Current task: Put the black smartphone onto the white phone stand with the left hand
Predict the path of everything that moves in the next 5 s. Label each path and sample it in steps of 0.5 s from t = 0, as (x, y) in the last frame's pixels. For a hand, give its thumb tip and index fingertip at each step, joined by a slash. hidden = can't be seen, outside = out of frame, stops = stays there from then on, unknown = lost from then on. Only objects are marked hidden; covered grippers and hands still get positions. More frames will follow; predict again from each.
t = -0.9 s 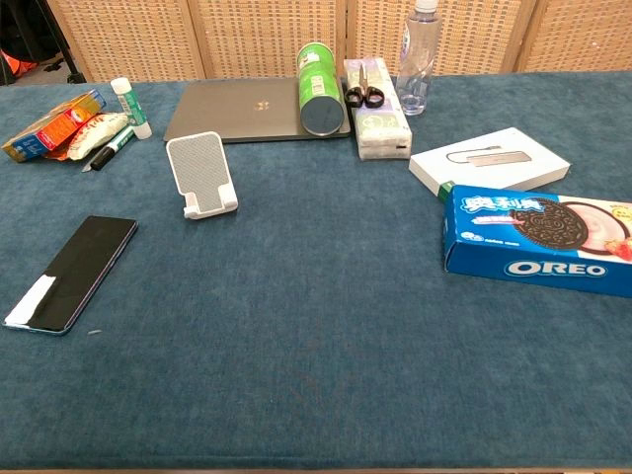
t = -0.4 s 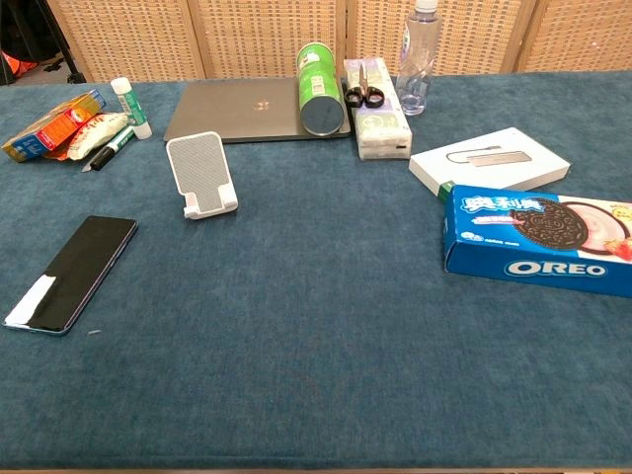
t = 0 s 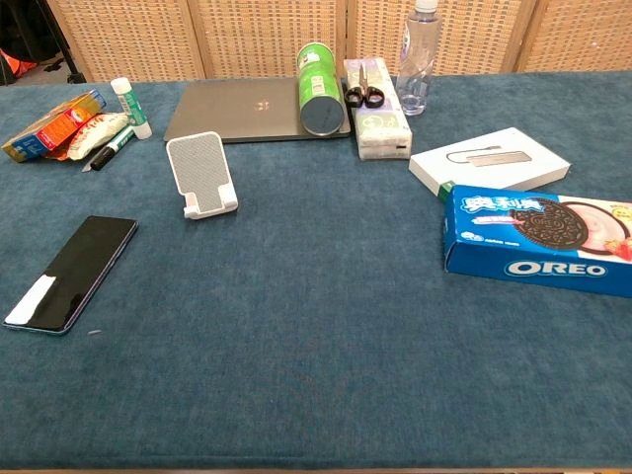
black smartphone: (74, 274) (74, 274) (84, 276) (102, 277) (117, 276) (117, 276) (117, 276) (113, 279) (101, 272) (110, 203) (149, 122)
left robot hand: outside (0, 281)/(76, 195) (27, 300)/(104, 217) (66, 319)/(160, 234) (94, 325)/(193, 240) (77, 318)/(181, 245) (82, 318)/(188, 255) (86, 320)/(169, 276) (85, 314)/(157, 275) (95, 247)/(168, 206) (128, 159)/(212, 139)

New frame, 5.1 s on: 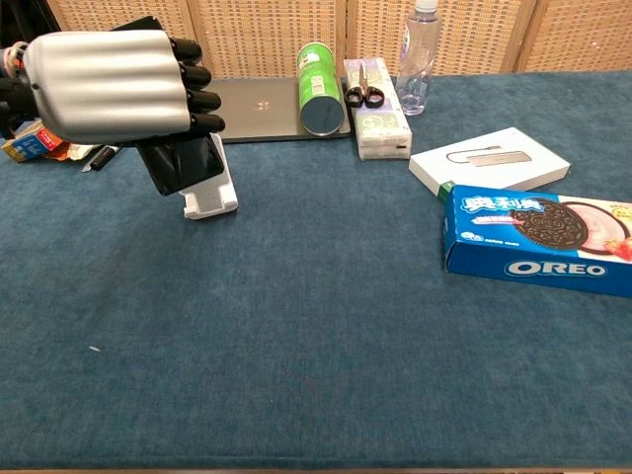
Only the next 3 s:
black smartphone: (158, 107) (184, 123) (189, 125) (194, 131) (194, 137) stops
left robot hand: (135, 141)/(222, 126) (158, 150)/(240, 154) (163, 152)/(243, 158) (165, 157)/(253, 162) (161, 154)/(271, 159) (134, 123)/(261, 96) outside

